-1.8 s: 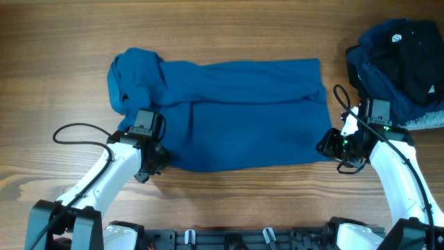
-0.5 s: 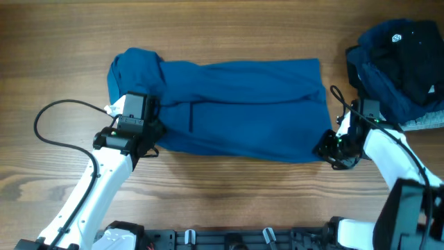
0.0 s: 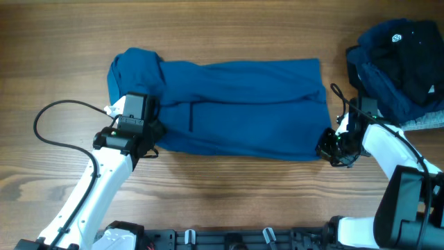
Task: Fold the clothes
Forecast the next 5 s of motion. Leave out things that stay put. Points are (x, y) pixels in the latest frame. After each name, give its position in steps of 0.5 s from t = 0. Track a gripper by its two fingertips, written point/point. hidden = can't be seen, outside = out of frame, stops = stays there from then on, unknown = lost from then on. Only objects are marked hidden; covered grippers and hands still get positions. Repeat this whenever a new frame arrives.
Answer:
blue shirt: (221, 106) (219, 112) (216, 104) (215, 99) (212, 95) (212, 94) (212, 94) (212, 94) (211, 95) (214, 96) (232, 97)
robot's left gripper: (149, 130)/(149, 130) (144, 149)/(144, 149) (152, 121)/(152, 121) (154, 96)/(154, 96) (150, 100)/(156, 96) (139, 108)/(169, 95) (128, 97)/(160, 84) (124, 102)/(155, 88) stops
robot's right gripper: (318, 155)/(319, 155) (319, 159)/(319, 159) (319, 136)/(319, 136) (321, 112)/(322, 112) (322, 97)/(323, 97) (305, 100)/(330, 114) (306, 97)/(334, 105) (307, 93)/(327, 97) (295, 95)/(302, 96) (304, 102)/(304, 102) (335, 97)/(336, 97)

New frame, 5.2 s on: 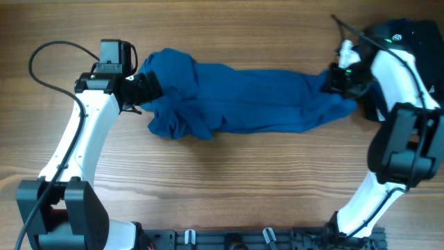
blue shirt: (239, 98) (226, 97) (219, 97) (215, 97) stops
robot's left gripper: (124, 102)/(155, 88) (124, 102)/(155, 88) (124, 102)/(155, 89) (125, 103)/(156, 91) (125, 102)/(156, 89) (125, 101)/(156, 88) (125, 101)/(156, 88) (125, 101)/(156, 88) (125, 100)/(156, 87) (126, 101)/(157, 89) (114, 105)/(142, 90)
robot's right gripper: (319, 89)/(320, 90) (251, 96)/(260, 96) (228, 98)/(247, 98) (239, 112)/(247, 110) (227, 124)/(231, 122) (222, 97)/(236, 91) (223, 95)/(237, 90) (239, 83)/(239, 83) (229, 62)/(230, 62) (215, 72)/(244, 65) (232, 69)/(264, 65)

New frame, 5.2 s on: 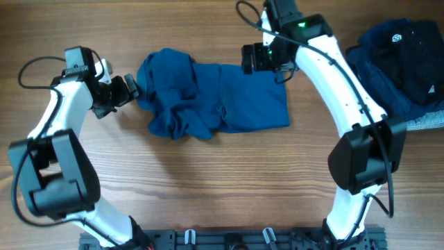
robot's left gripper: (115, 105)/(140, 91) (132, 96)/(151, 88) (147, 91)/(164, 88) (164, 92)/(166, 92) (142, 84)/(166, 83) (94, 91)/(115, 75) (94, 94)/(114, 77) stops
robot's right gripper: (244, 67)/(276, 65) (246, 68)/(278, 66) (247, 69)/(278, 67) (247, 69)/(278, 67) (239, 87)/(270, 80) (204, 140)/(229, 123) (183, 134)/(213, 130) (197, 134)/(197, 134) (182, 87)/(182, 87) (181, 89)/(189, 87) (195, 69)/(196, 68)

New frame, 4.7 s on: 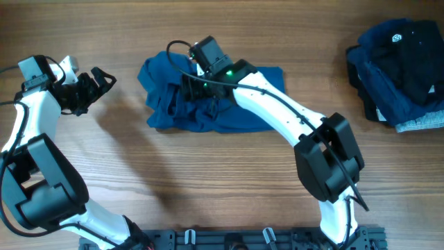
blue shirt: (212, 94) (212, 94) (212, 94) (213, 95) (215, 95) (214, 95) (214, 95) (217, 95) (226, 95) (236, 97) (246, 99)
robot's left gripper: (93, 97)/(114, 80) (93, 97)/(114, 80) (95, 102)/(116, 84) (149, 82)/(174, 81) (146, 88)/(170, 90) (141, 97)/(161, 94) (154, 92)/(163, 90) (156, 83)/(156, 83) (184, 77)/(185, 78) (246, 76)/(246, 77) (264, 82)/(264, 82)
robot's right gripper: (183, 89)/(208, 85) (186, 74)/(186, 74) (190, 90)/(199, 89) (218, 57)/(249, 51) (232, 60)/(263, 54) (234, 60)/(266, 53) (234, 59)/(267, 53) (235, 62)/(267, 55) (263, 93)/(264, 93) (277, 88)/(277, 88) (333, 57)/(334, 58)

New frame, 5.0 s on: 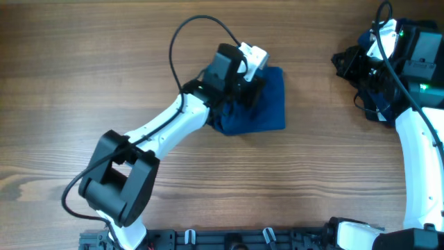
robot's left gripper: (264, 82)/(264, 82) (259, 72)/(285, 86) (145, 44)/(176, 38) (141, 50)/(172, 42) (139, 54)/(170, 46) (139, 54)/(170, 46) (139, 57)/(170, 49) stops
robot's right gripper: (333, 57)/(334, 58) (335, 59)/(337, 60) (273, 90)/(286, 94) (259, 95)/(269, 104) (259, 103)/(271, 113) (265, 101)/(275, 108) (262, 112)/(264, 113) (291, 98)/(291, 99) (294, 103)/(318, 113) (271, 79)/(289, 79) (253, 97)/(261, 94)

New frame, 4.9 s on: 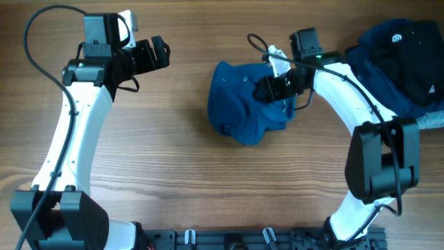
blue shirt: (250, 100) (251, 102) (254, 103) (256, 103) (255, 103) (248, 101) (242, 99) (271, 84) (329, 57) (388, 30) (415, 25)
robot's right gripper: (253, 96)/(266, 92) (265, 109)/(265, 109) (279, 105)/(279, 105) (277, 98)/(300, 98) (284, 97)/(305, 103) (269, 100)/(285, 106) (246, 107)/(247, 107) (267, 78)/(269, 78) (306, 21)/(307, 22) (419, 5)/(420, 7) (430, 20)/(431, 21)

